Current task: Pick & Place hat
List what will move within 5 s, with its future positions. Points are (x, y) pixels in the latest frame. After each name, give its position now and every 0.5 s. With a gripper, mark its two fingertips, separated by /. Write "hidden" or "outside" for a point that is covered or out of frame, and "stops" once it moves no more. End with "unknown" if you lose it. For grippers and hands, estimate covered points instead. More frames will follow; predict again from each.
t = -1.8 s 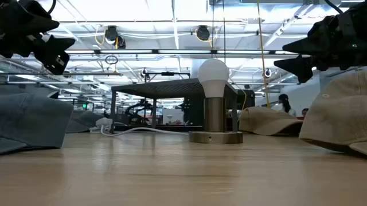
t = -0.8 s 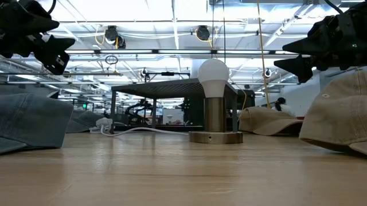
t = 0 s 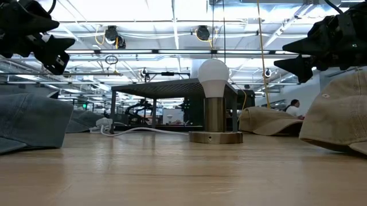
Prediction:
robot's left gripper: (72, 41)/(56, 25) (72, 41)/(56, 25) (72, 41)/(56, 25) (73, 25)/(57, 8) (70, 3)/outside outside outside outside outside (99, 20)/(101, 12) (98, 51)/(101, 49)

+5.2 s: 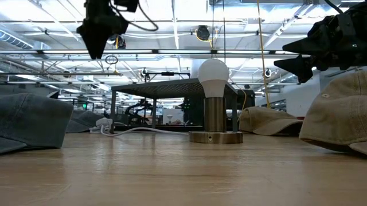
dark gray baseball cap: (84, 122) (84, 122) (84, 122) (84, 122) (84, 122) (84, 122) (84, 121) (86, 112) (94, 97) (104, 78) (115, 59)
robot's left gripper: (92, 59)/(97, 59) (78, 66)/(86, 68) (76, 81)/(84, 84) (74, 97)/(83, 101) (73, 107)/(83, 110) (76, 114)/(86, 117) (80, 116)/(82, 116) (85, 105)/(85, 105) (92, 76)/(92, 76) (97, 54)/(97, 54) (109, 38)/(109, 38)

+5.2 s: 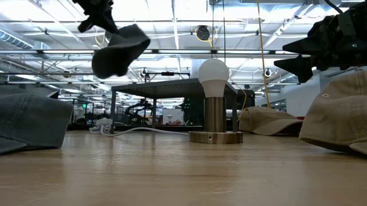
dark gray baseball cap: (119, 51) (141, 34) (163, 17) (195, 7) (198, 3) (199, 1) (199, 2) (199, 2) (197, 5) (194, 7) (202, 10)
robot's left gripper: (119, 34)/(119, 34) (143, 13)/(143, 13) outside outside outside outside outside outside outside outside outside
robot's right gripper: (282, 52)/(275, 67) (282, 52)/(275, 67) (282, 52)/(275, 67) (282, 52)/(275, 67) (282, 53)/(275, 67) (282, 45)/(274, 61) outside/(279, 7) outside outside outside outside

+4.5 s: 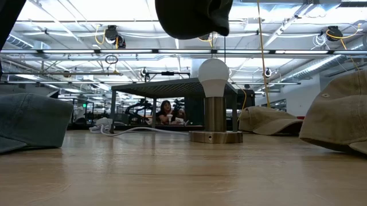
dark gray baseball cap: (194, 7) (202, 10) (211, 12) (217, 15) (211, 20) (204, 25) (189, 29) (165, 41) (157, 56) (152, 62) (149, 68)
robot's right gripper: outside outside outside outside outside outside outside (163, 12)/(163, 11) (157, 28)/(158, 28) (156, 37)/(156, 37) (162, 48)/(162, 47)

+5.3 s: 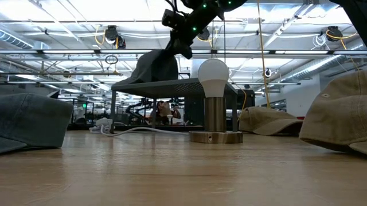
dark gray baseball cap: (150, 70) (154, 69) (157, 69) stops
robot's left gripper: outside outside outside outside outside outside outside outside outside (18, 1)/outside outside/(0, 54)
robot's right gripper: (165, 54)/(165, 54) (169, 55)/(169, 55) (171, 51)/(171, 50) (172, 52)/(171, 50) (181, 44)/(180, 42) (209, 10)/(210, 19) outside outside outside stops

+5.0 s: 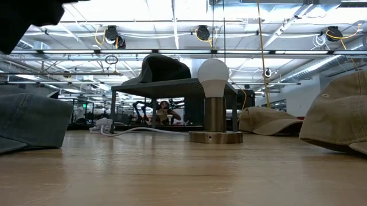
dark gray baseball cap: (21, 123) (21, 123) (17, 123) (17, 108) (30, 72) (45, 32) (69, 11) (111, 9) (154, 6) (162, 3) (171, 0)
robot's left gripper: outside/(0, 54) outside outside outside outside (33, 7)/(33, 7) outside outside (144, 5)/(144, 5) outside outside

